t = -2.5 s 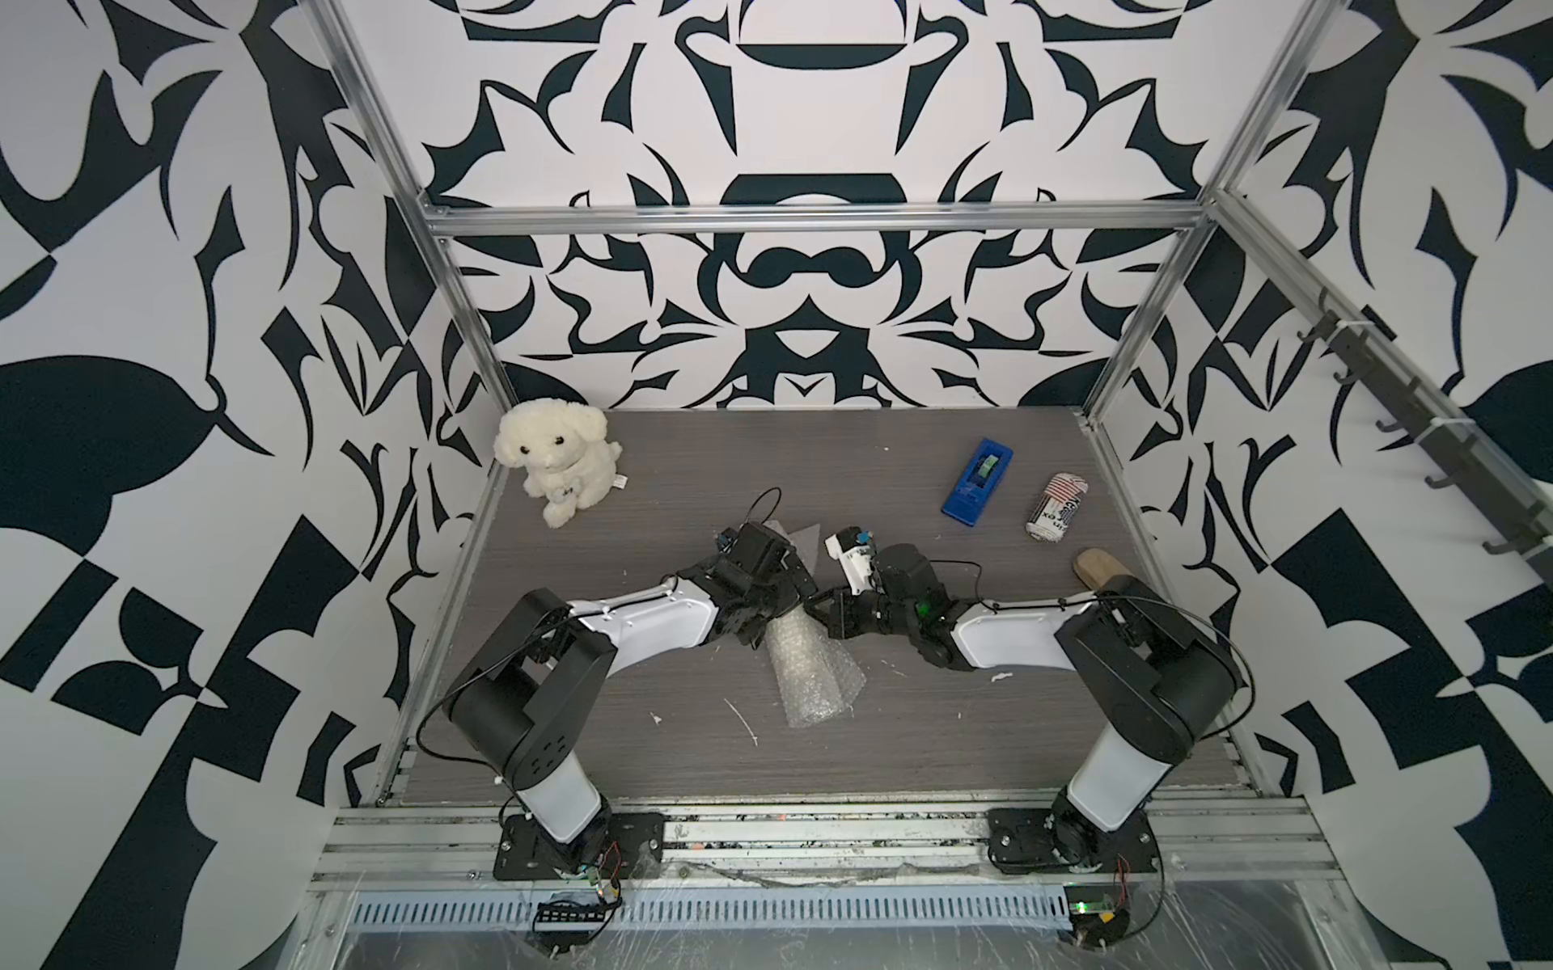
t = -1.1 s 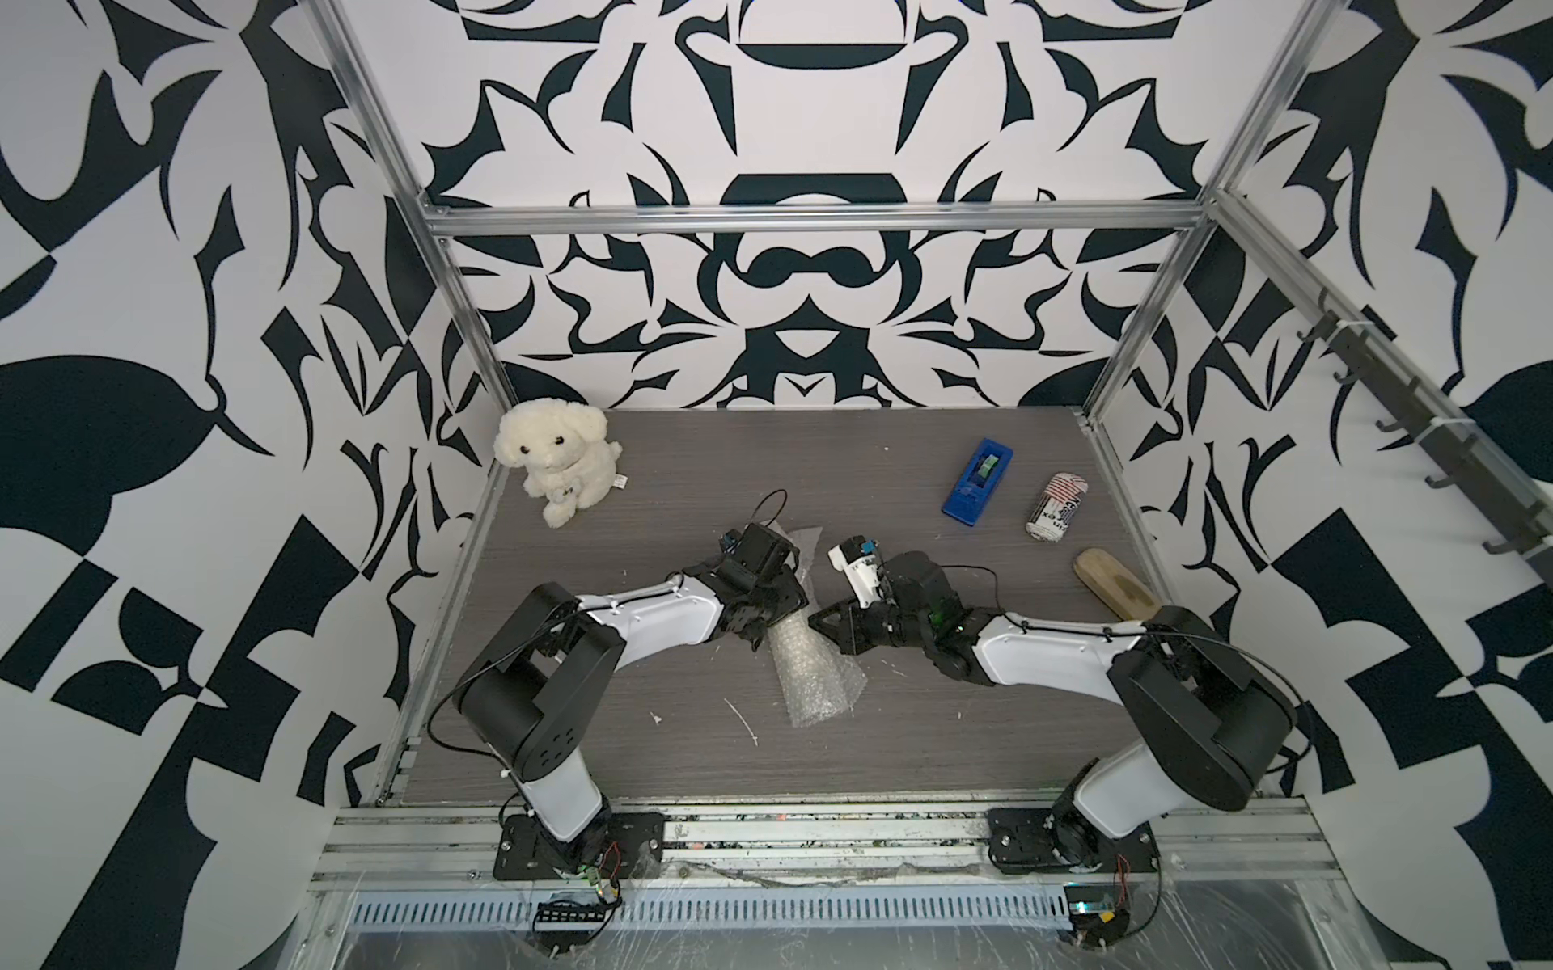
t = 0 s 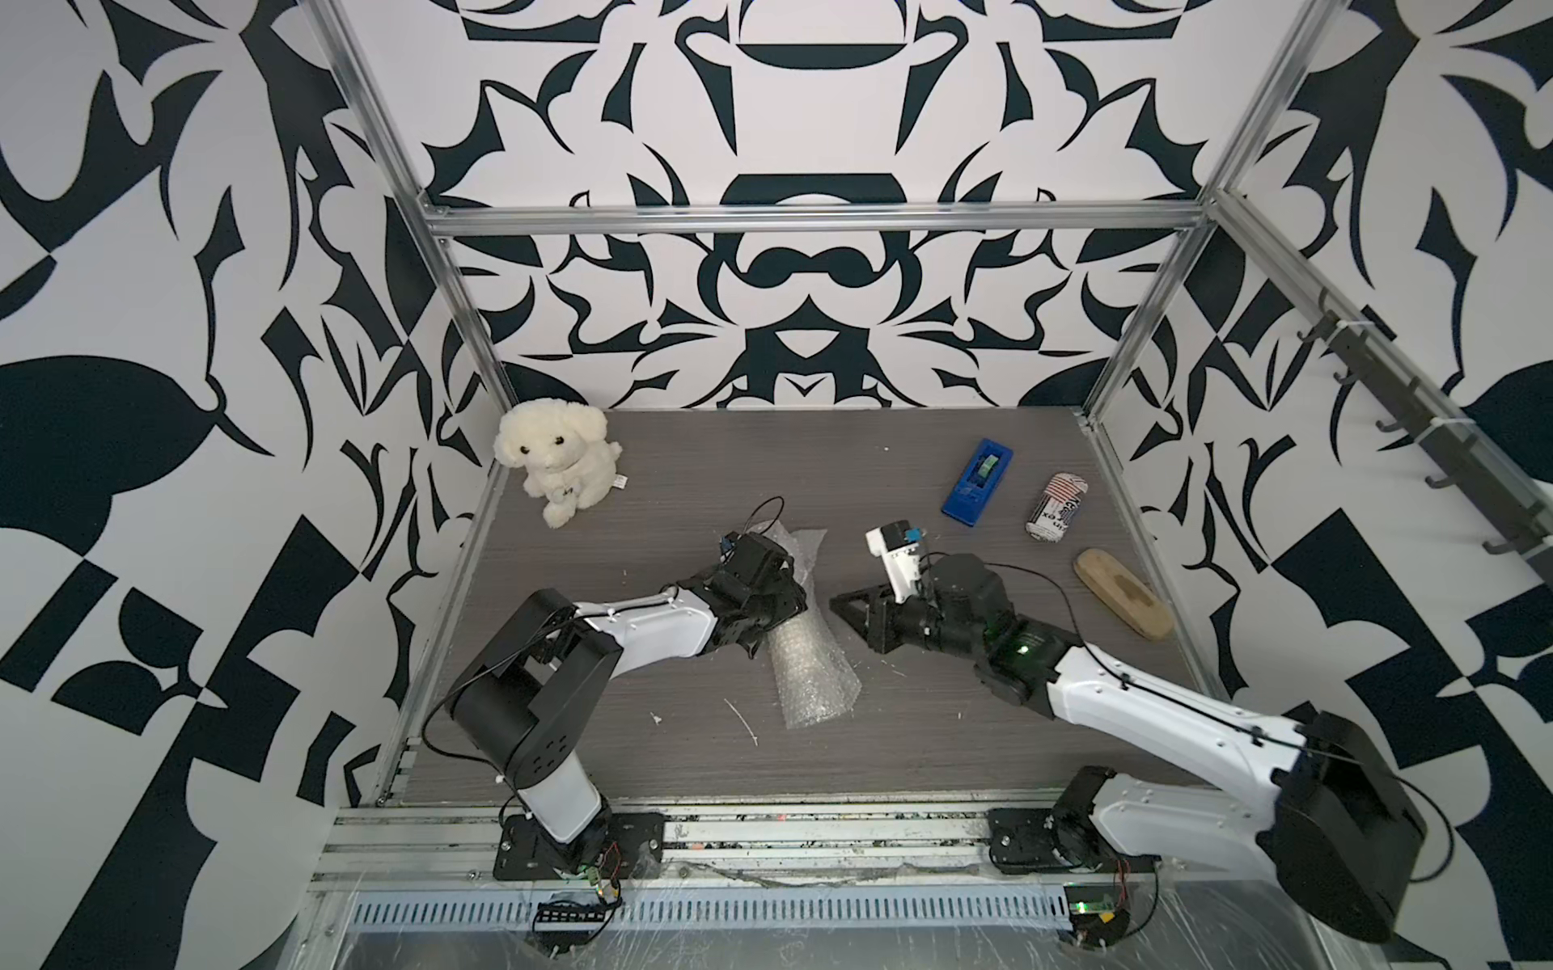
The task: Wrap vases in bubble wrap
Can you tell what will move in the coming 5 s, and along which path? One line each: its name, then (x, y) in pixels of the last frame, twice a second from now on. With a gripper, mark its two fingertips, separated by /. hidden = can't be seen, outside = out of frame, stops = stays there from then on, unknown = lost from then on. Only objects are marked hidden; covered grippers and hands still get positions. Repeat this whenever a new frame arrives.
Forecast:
robot's right gripper: (833, 600)/(840, 598) (989, 500)/(1002, 512) (987, 479)/(995, 493) (980, 475)/(985, 486) (977, 472)/(981, 482) (970, 474)/(975, 482) (967, 476)/(972, 484) (967, 480)/(968, 482) (967, 479)/(967, 479) (960, 480)/(960, 480) (957, 487)/(957, 487)

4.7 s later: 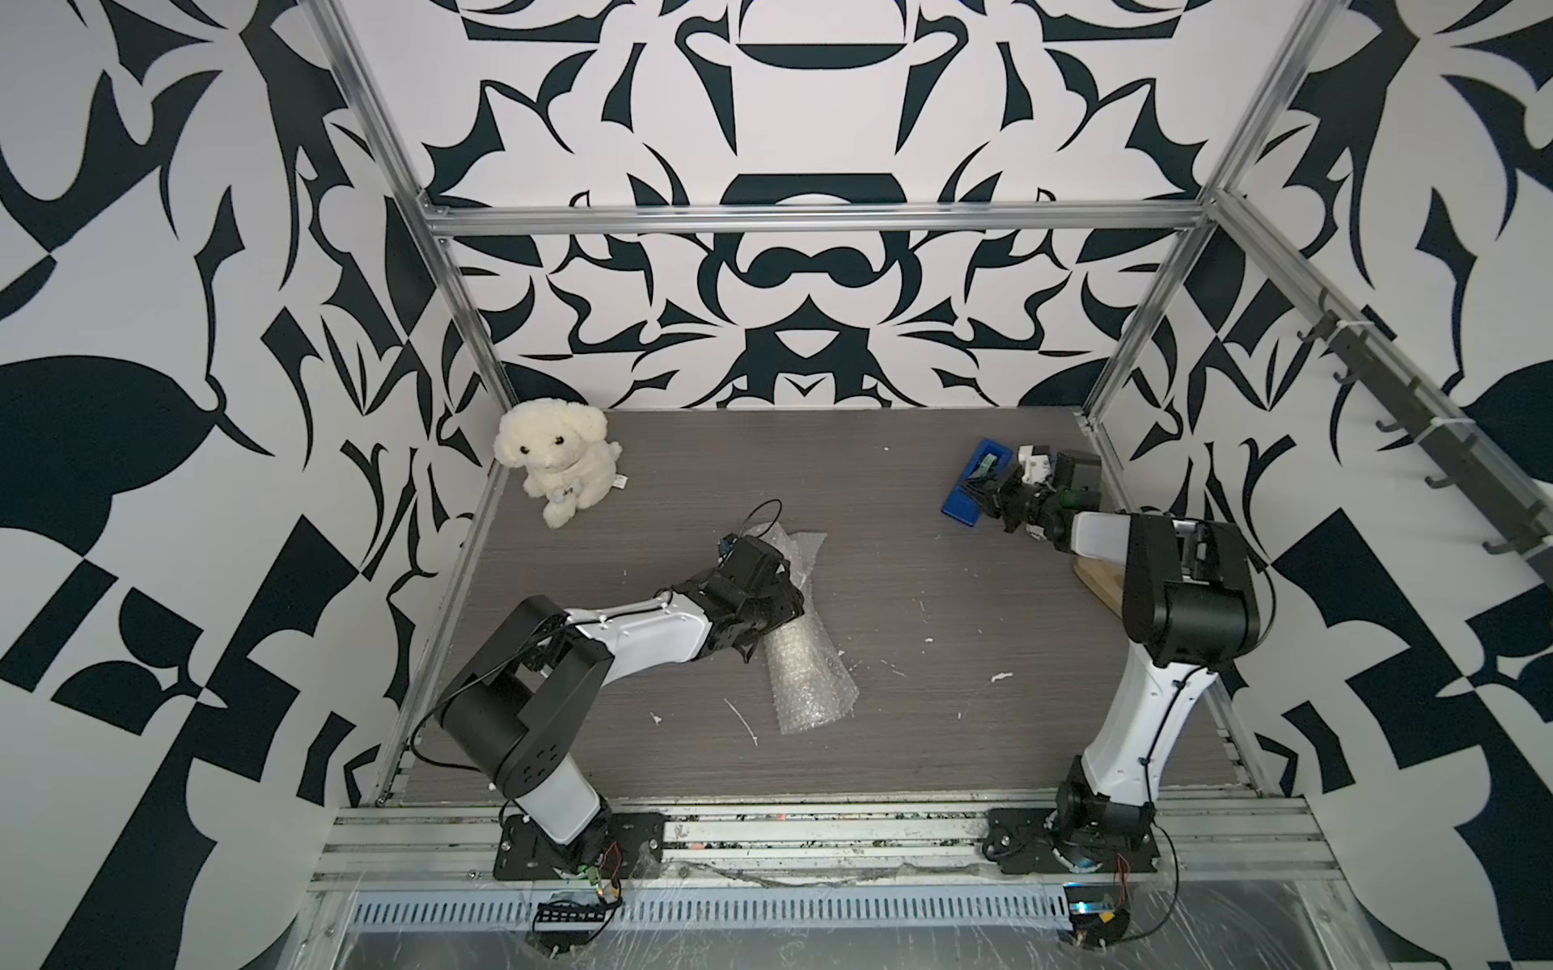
robot's right gripper: (961, 482)/(961, 483) (947, 489)/(947, 490) (945, 510)/(945, 511) (947, 513)/(947, 514) (948, 519)/(948, 519) (950, 520)/(950, 520) (948, 521)/(949, 522) (947, 534)/(948, 534) (931, 549)/(931, 549) (890, 548)/(890, 548) (872, 614)/(872, 614)

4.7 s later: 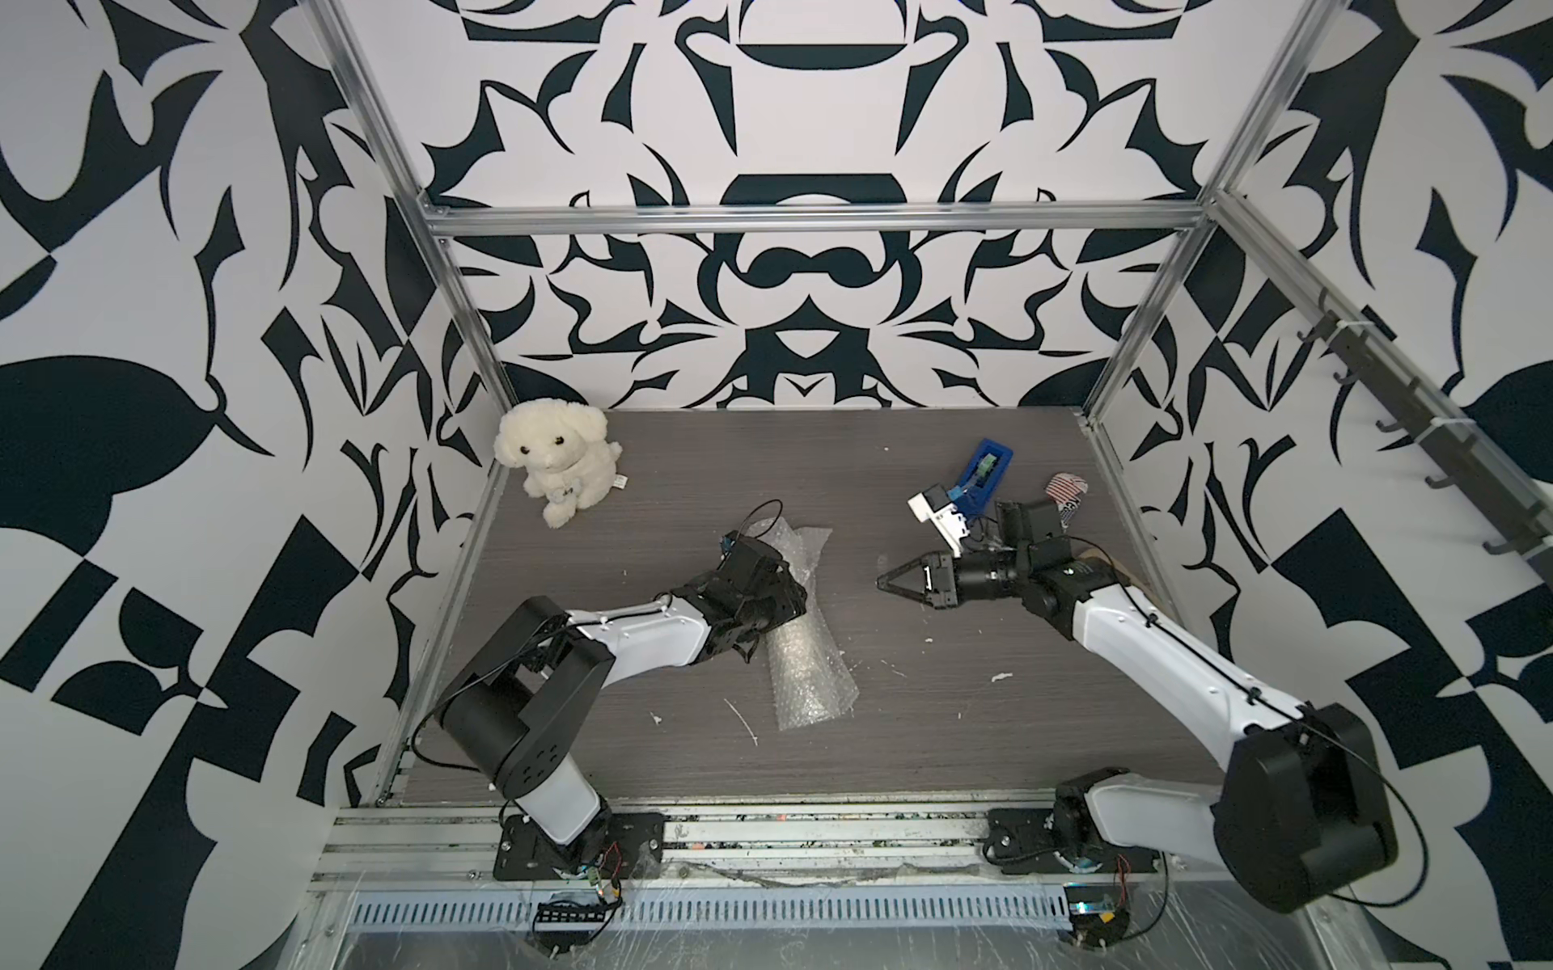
robot's right gripper: (879, 582)/(879, 582) (857, 642)/(857, 642) (869, 678)/(869, 678) (855, 666)/(855, 666) (844, 656)/(844, 656) (837, 653)/(837, 653) (823, 657)/(822, 650) (817, 666)/(817, 645) (815, 676)/(820, 643) (808, 660)/(816, 619) (809, 652)/(820, 605)

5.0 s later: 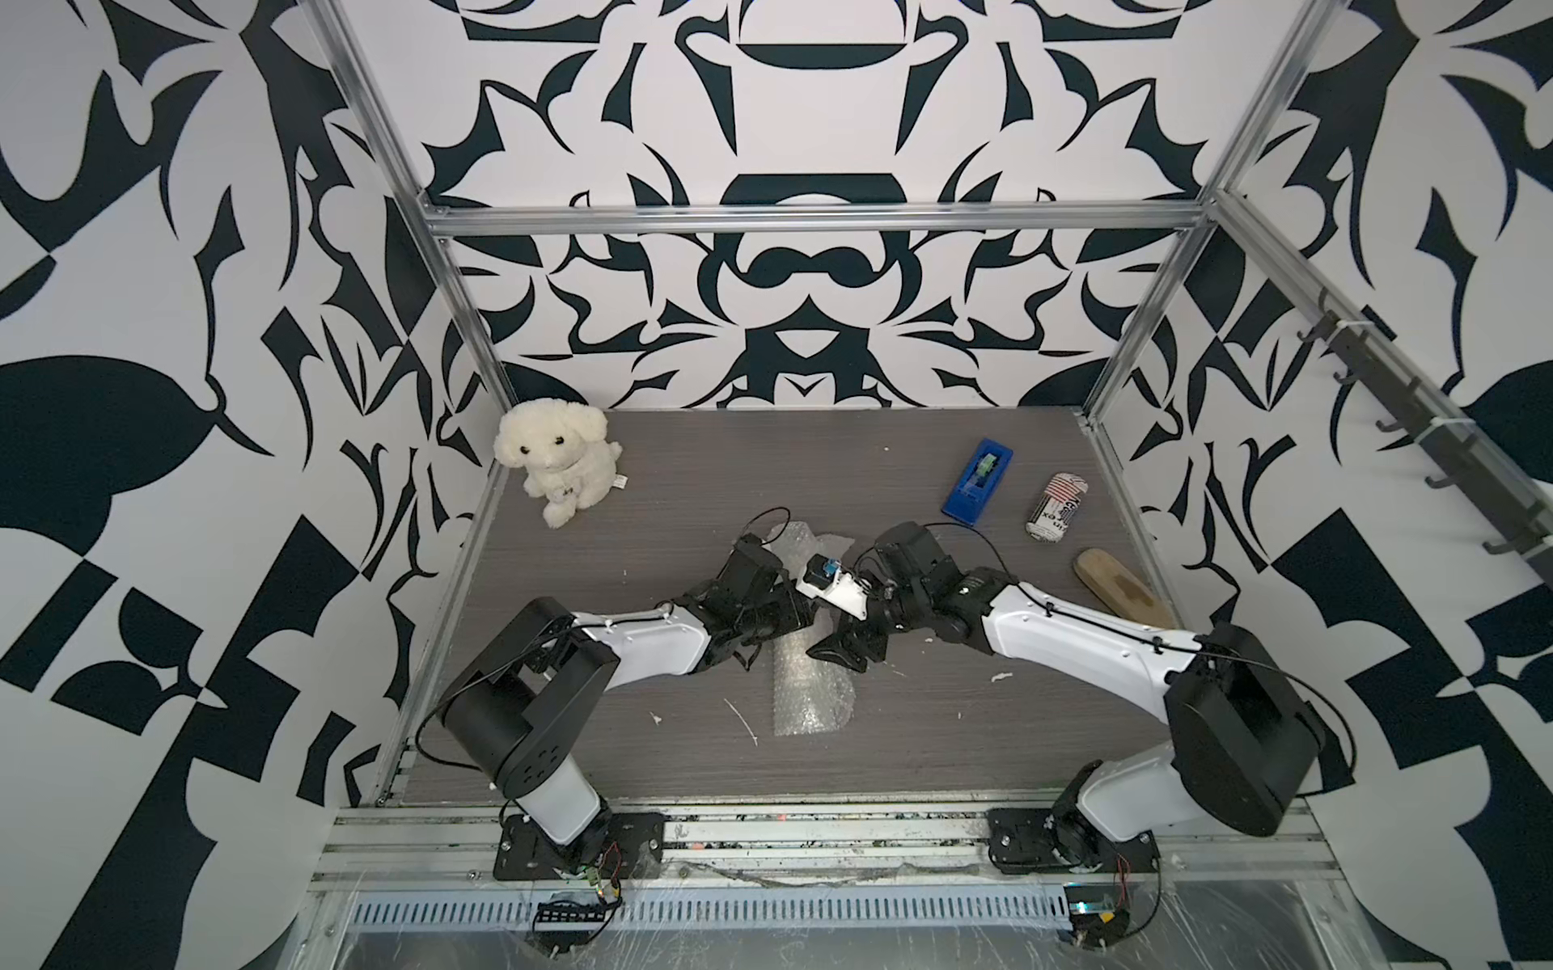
robot's right gripper: (809, 652)/(820, 605) (857, 640)/(860, 625) (846, 655)/(845, 649) (829, 648)/(828, 645) (821, 646)/(821, 643) stops

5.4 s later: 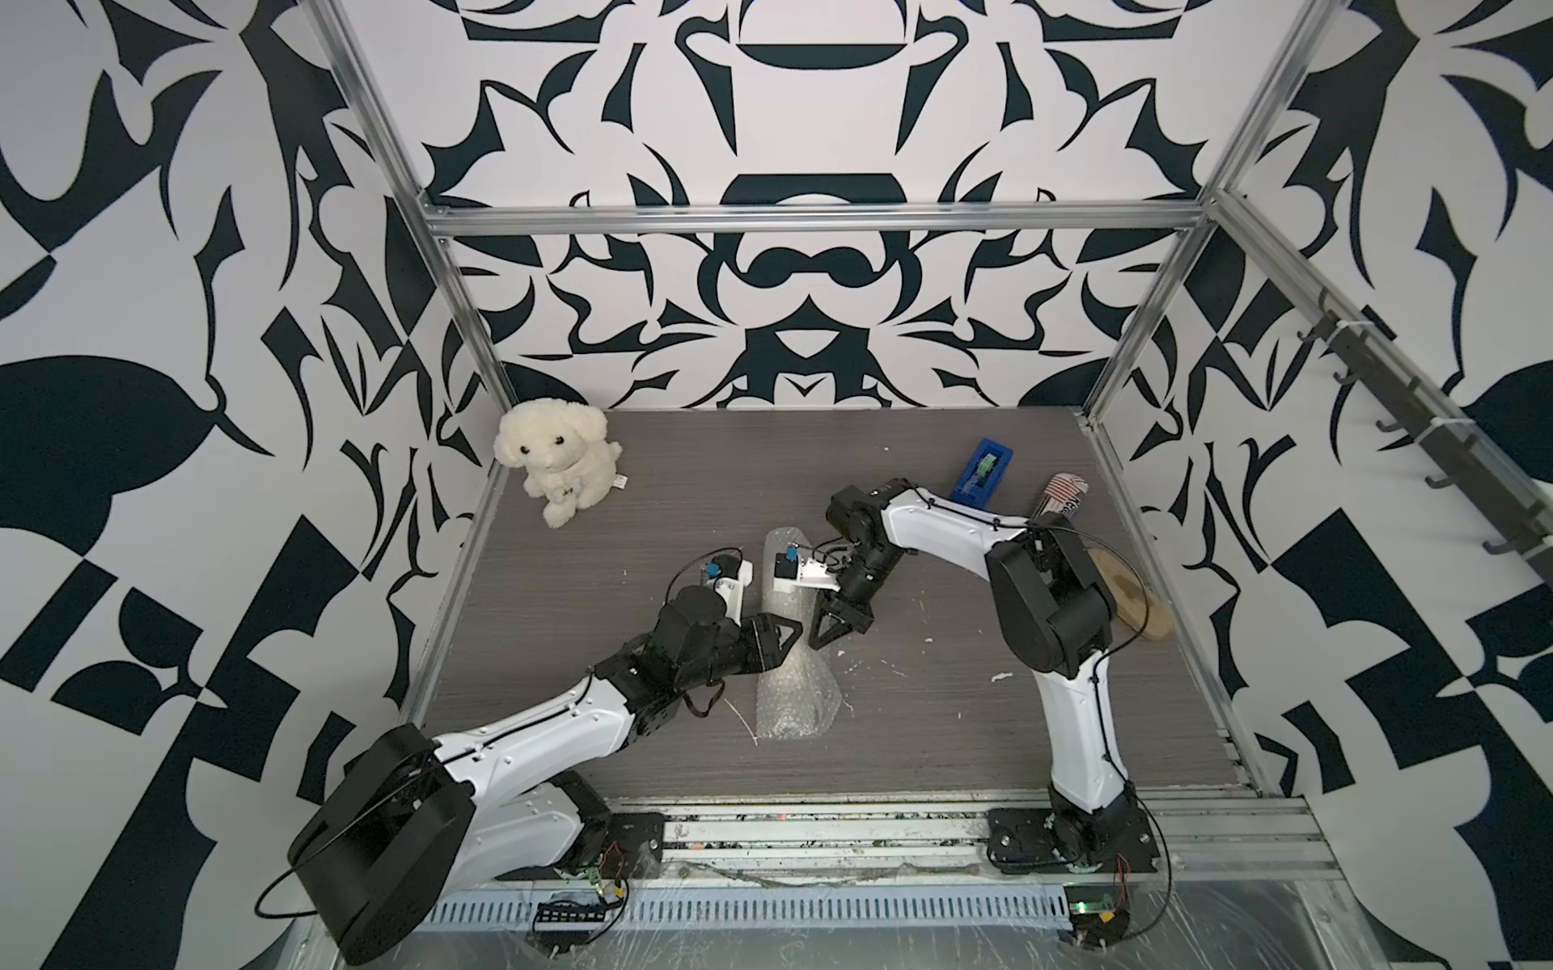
robot's left gripper: (780, 630)/(801, 628) (793, 643)/(810, 641) (801, 643)/(808, 642) (802, 636)/(803, 636) (799, 630)/(800, 630) (789, 629)/(790, 629) (773, 631)/(774, 631) stops
robot's right gripper: (812, 647)/(812, 647) (812, 647)/(812, 647) (812, 647)/(812, 647) (812, 648)/(812, 646) (814, 645)/(813, 626) (819, 647)/(823, 609) (811, 636)/(820, 599) (807, 629)/(826, 593) (795, 601)/(831, 589) (788, 599)/(830, 591) (795, 610)/(815, 608)

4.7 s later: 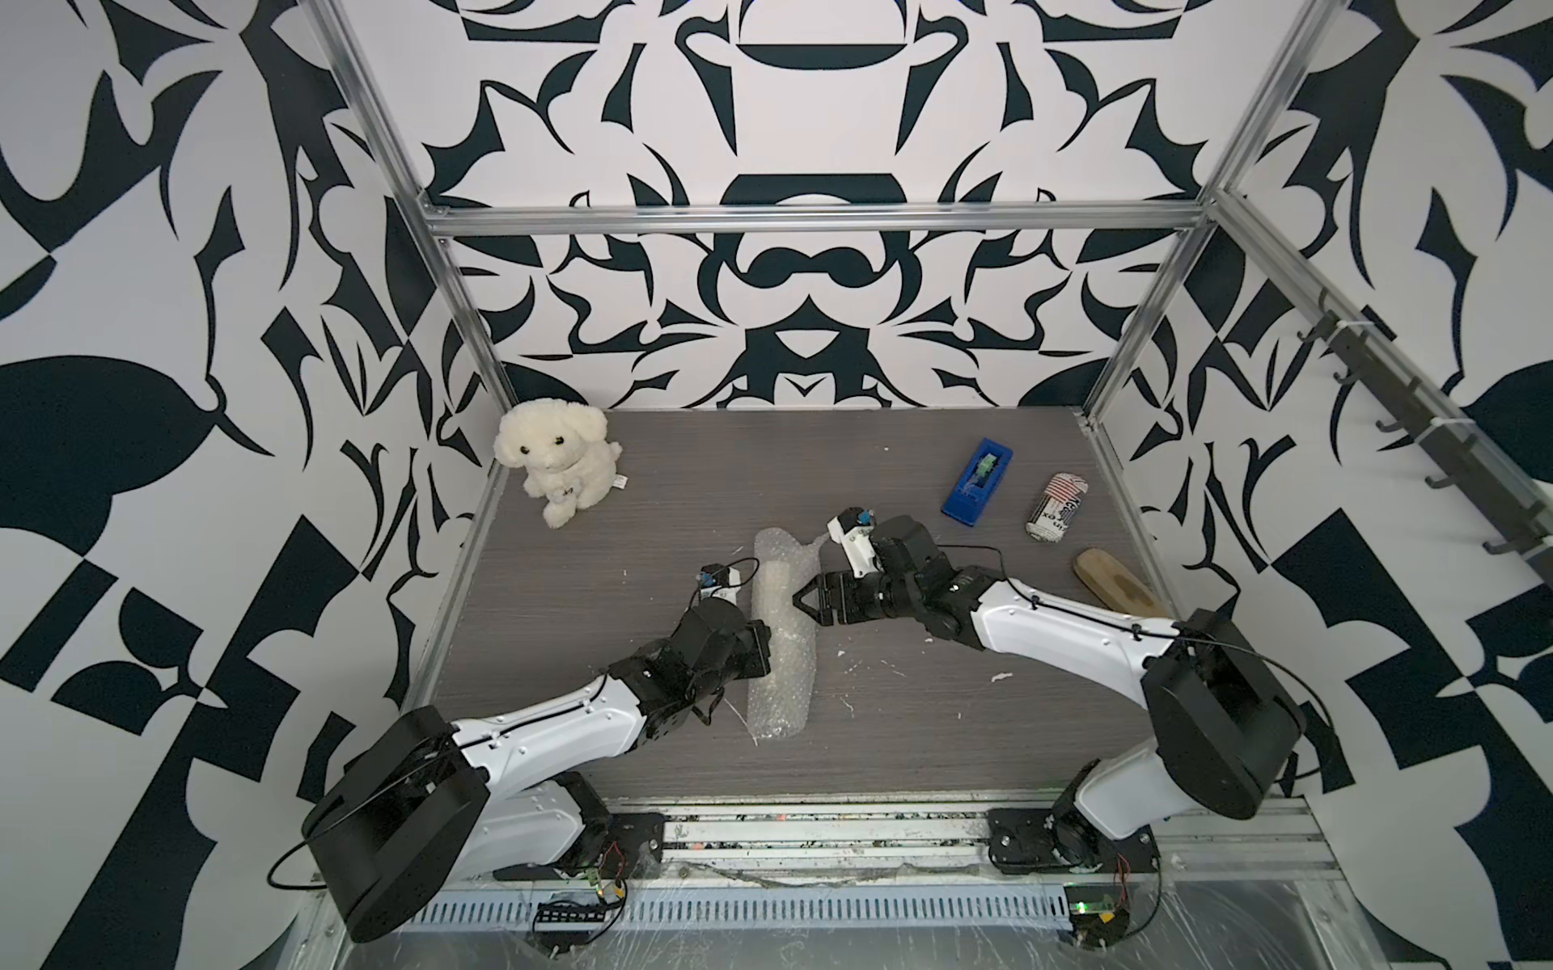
robot's left gripper: (767, 631)/(768, 631) (767, 631)/(768, 631) (768, 631)/(769, 631) (768, 631)/(769, 631) (769, 631)/(770, 631) (768, 632)/(769, 632) (753, 629)/(767, 627) (749, 630)/(756, 628) (717, 610)/(737, 602) (697, 615)/(726, 597) (730, 553)/(772, 546)
robot's right gripper: (795, 599)/(832, 595) (784, 610)/(804, 607) (774, 618)/(790, 615) (781, 619)/(781, 619) (790, 627)/(790, 627) (783, 628)/(783, 627) (780, 628)/(780, 628) (771, 631)/(783, 625) (762, 627)/(779, 619) (757, 617)/(783, 606) (800, 591)/(830, 585)

